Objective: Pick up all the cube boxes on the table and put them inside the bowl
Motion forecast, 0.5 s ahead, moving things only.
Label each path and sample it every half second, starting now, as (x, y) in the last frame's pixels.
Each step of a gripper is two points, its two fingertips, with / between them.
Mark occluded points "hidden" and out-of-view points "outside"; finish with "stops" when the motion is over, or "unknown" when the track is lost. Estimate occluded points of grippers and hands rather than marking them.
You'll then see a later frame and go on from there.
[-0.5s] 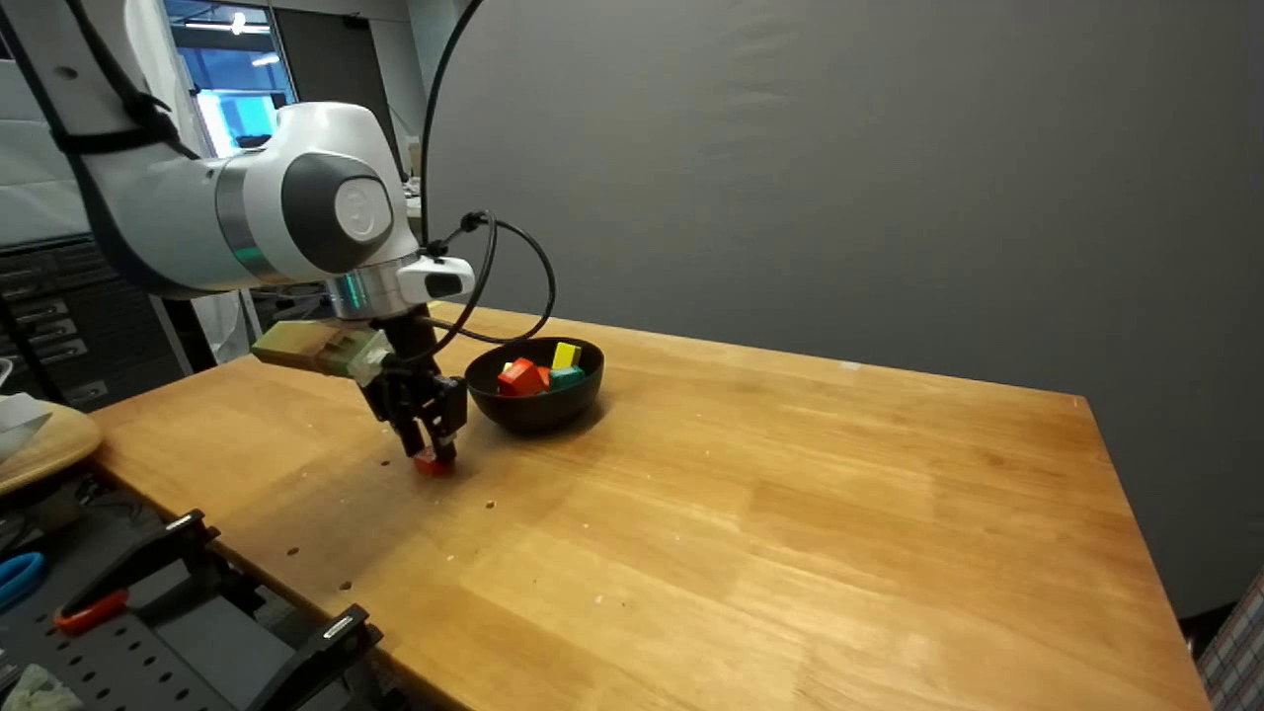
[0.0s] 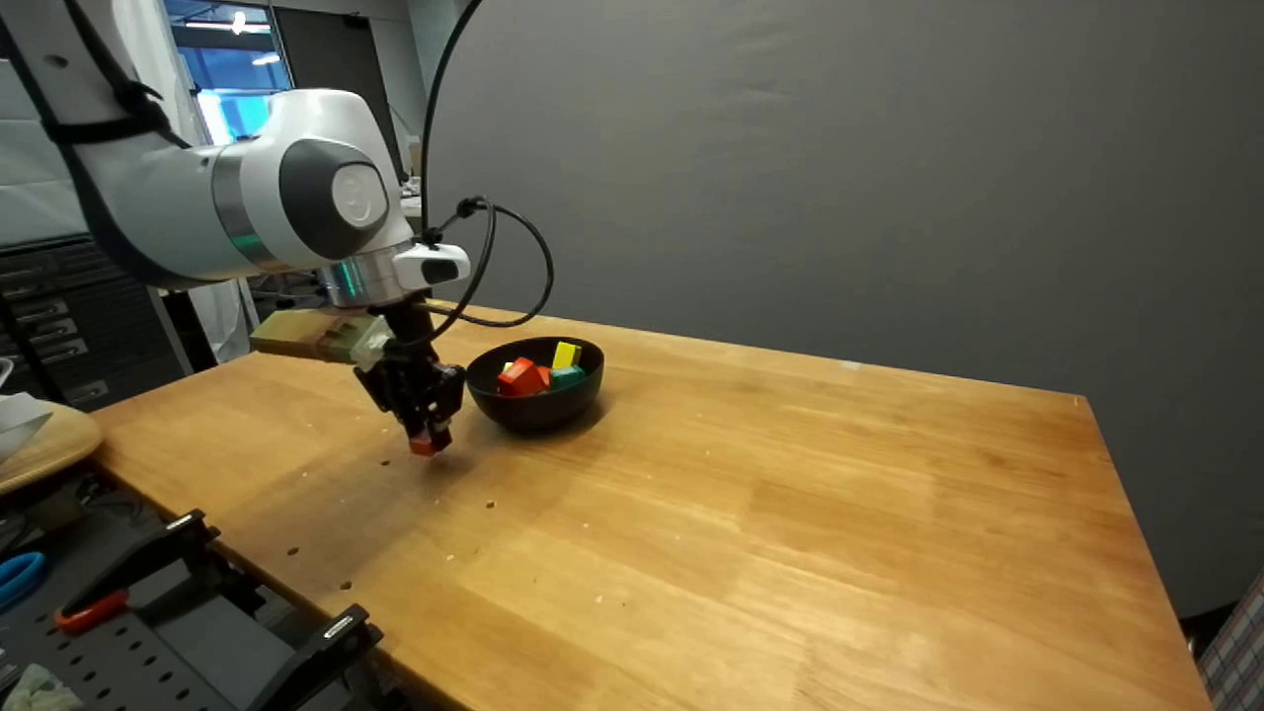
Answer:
small red cube: (425, 442) (458, 328)
gripper: (443, 445)/(422, 442) (469, 320)/(449, 326)

